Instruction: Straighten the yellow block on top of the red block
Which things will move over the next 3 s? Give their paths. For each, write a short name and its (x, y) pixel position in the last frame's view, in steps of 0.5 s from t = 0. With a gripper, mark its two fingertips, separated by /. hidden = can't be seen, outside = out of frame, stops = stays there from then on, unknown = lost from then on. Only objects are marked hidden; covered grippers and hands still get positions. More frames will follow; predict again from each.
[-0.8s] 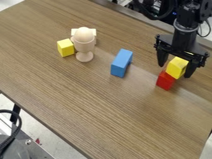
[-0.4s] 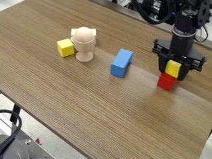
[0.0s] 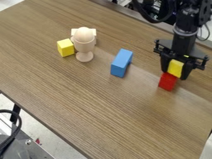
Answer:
long yellow block: (178, 65) (175, 64) (173, 63) (173, 65) (173, 67) stops
black robot gripper: (164, 72)/(183, 79) (161, 71)/(180, 78) (159, 71)/(179, 78) (160, 73)/(179, 80) (158, 74)/(179, 81) (155, 74)/(179, 82) (152, 74)/(179, 83)

